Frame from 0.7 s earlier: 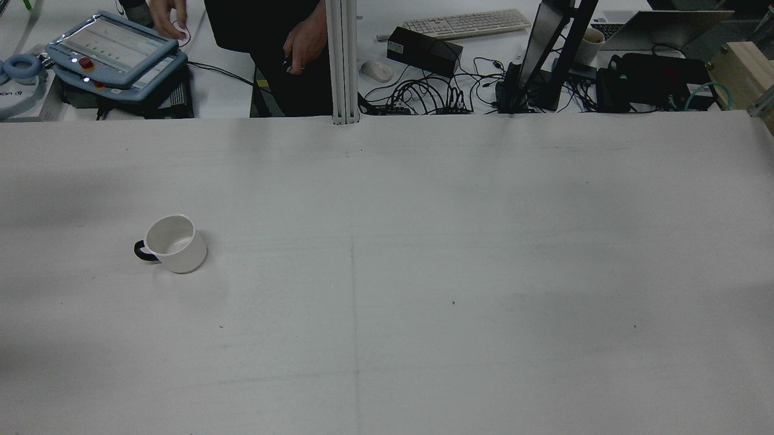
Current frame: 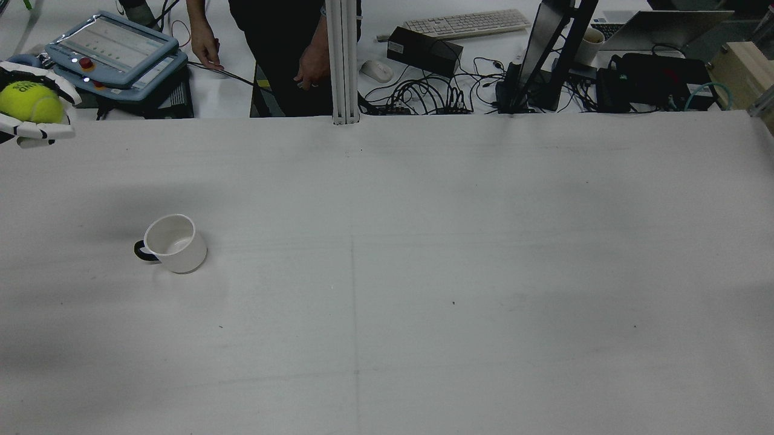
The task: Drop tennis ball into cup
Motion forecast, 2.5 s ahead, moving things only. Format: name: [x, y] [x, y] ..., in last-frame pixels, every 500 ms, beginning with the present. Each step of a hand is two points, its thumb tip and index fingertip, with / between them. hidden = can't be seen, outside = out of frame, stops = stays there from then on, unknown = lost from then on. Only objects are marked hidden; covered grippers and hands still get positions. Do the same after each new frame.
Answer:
yellow tennis ball: [31, 105] [102, 156] [132, 172] [142, 179] [153, 195] [169, 231]
robot hand: [73, 132]/[80, 101] [135, 183]/[148, 153] [163, 197]/[177, 168] [168, 197]/[182, 147] [167, 193]/[181, 126] [154, 179]/[170, 110]
human hand on the left: [218, 51]/[220, 66] [239, 60]/[237, 67] [237, 63]/[234, 70] [241, 61]/[240, 69] stops
human hand on the right: [296, 77]/[300, 86] [312, 74]/[325, 80] stops

